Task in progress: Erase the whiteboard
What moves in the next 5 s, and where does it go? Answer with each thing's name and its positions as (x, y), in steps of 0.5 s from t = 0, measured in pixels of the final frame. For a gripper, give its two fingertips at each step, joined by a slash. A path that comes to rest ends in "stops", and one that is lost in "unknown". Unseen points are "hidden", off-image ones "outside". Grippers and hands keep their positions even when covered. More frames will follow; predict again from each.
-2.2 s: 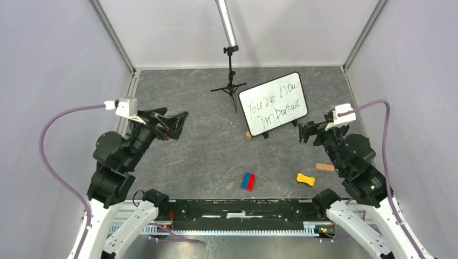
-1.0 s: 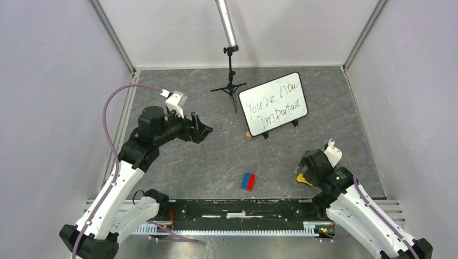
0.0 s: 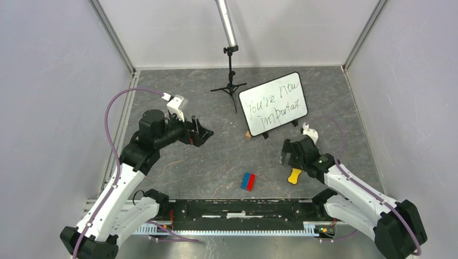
yellow bone-shaped eraser: (295, 175) (295, 175) hidden (293, 175) hidden hidden (258, 99) (253, 100) stops
robot's left gripper: (197, 125)/(212, 132) (199, 127)/(214, 133) (200, 127)/(214, 133) (189, 130)/(207, 129) (212, 122)/(227, 122) (232, 107)/(243, 109) (236, 92)/(243, 93) (240, 94)/(245, 95) (243, 97)/(245, 97) stops
robot's right gripper: (281, 158)/(300, 163) (289, 162)/(307, 169) (284, 173)/(300, 178) (288, 173)/(299, 175) (286, 168)/(293, 168) (275, 126)/(281, 125) (252, 97)/(258, 95) (247, 100)/(258, 94) (249, 100)/(257, 96) (250, 102)/(259, 97) (250, 102)/(253, 100)

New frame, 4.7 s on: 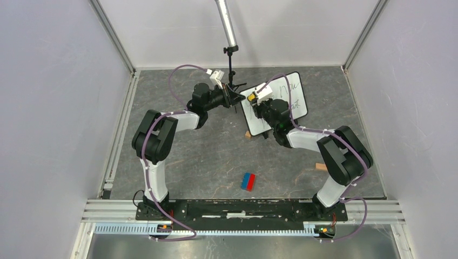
yellow bone-shaped eraser: (253, 99) (249, 101) (259, 97) (245, 104) (256, 98) (251, 104) (258, 107) (267, 104) (264, 95) (272, 92) (266, 102)
robot's right gripper: (252, 101)/(256, 99) (248, 103)/(252, 101) (259, 98)/(263, 97) (246, 105)/(250, 104) (258, 100)/(261, 98) (249, 105)/(253, 103) (264, 108)/(268, 108) (264, 105)/(267, 105) (259, 96)/(262, 96) (273, 92)/(277, 92) (263, 102)/(266, 101)

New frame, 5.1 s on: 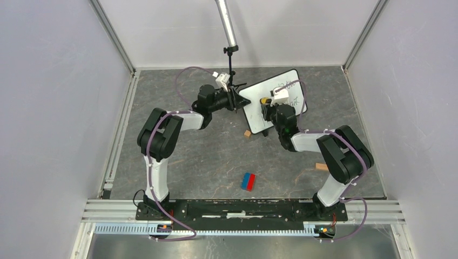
yellow bone-shaped eraser: (265, 104) (262, 110) (257, 114) (265, 115) (254, 116) (256, 116) (256, 117) (256, 117) (257, 118) (269, 115) (256, 119)
robot's right gripper: (263, 104)/(267, 104) (253, 114)/(257, 113) (255, 114)/(259, 114) (263, 116)/(267, 116) (253, 116)/(257, 116) (252, 116)/(269, 114) (252, 122)/(265, 118) (255, 121)/(260, 120) (254, 123)/(260, 122) (266, 119)/(272, 119) (252, 123)/(258, 123)

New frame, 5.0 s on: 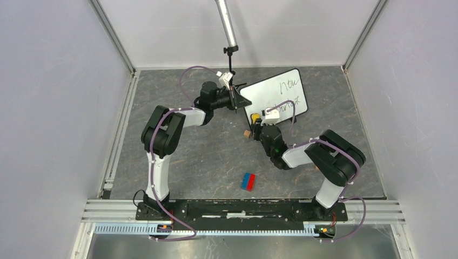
yellow bone-shaped eraser: (255, 119) (271, 110) (276, 110) (270, 113) (280, 109) (267, 105) (283, 100) (273, 99) (280, 101) (272, 103) (286, 103)
robot's right gripper: (252, 123)/(258, 123) (268, 113)/(274, 114) (272, 113)/(278, 114) (268, 115)/(274, 116) (279, 114)/(285, 114) (264, 107)/(269, 107) (280, 104)/(285, 104) (270, 102)/(275, 102) (282, 104)/(287, 105) (269, 106)/(274, 106) (287, 107)/(292, 108)

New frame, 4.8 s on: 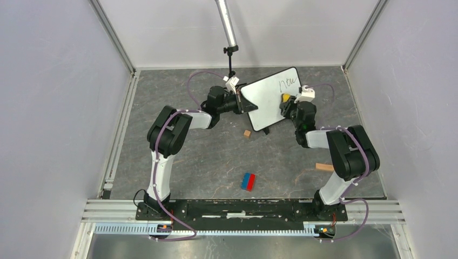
yellow bone-shaped eraser: (286, 100) (286, 106) (285, 111) (278, 110) (279, 111) (275, 111) (272, 107) (268, 105) (268, 108) (277, 107) (280, 103)
robot's right gripper: (282, 103)/(287, 104) (278, 113)/(283, 114) (281, 113)/(286, 114) (271, 112)/(276, 112) (275, 114)/(280, 114) (278, 107)/(283, 107) (266, 112)/(271, 112) (274, 101)/(279, 101) (268, 111)/(273, 111) (264, 113)/(269, 113) (281, 108)/(286, 109)

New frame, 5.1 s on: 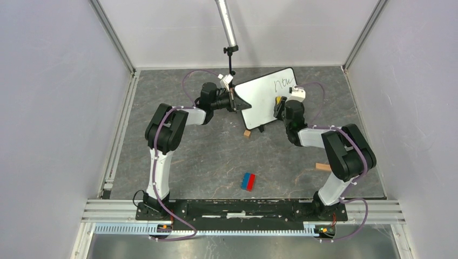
yellow bone-shaped eraser: (278, 102) (272, 93) (269, 89) (270, 87) (279, 85) (288, 84) (272, 72) (289, 76) (293, 77) (293, 74) (299, 86)
robot's right gripper: (276, 106)/(281, 107) (269, 92)/(275, 93) (268, 92)/(283, 92) (269, 88)/(276, 88) (276, 86)/(281, 86) (286, 85)/(291, 86) (271, 73)/(276, 73) (289, 78)/(294, 79) (294, 79)/(298, 80) (292, 74)/(296, 75) (297, 88)/(301, 89)

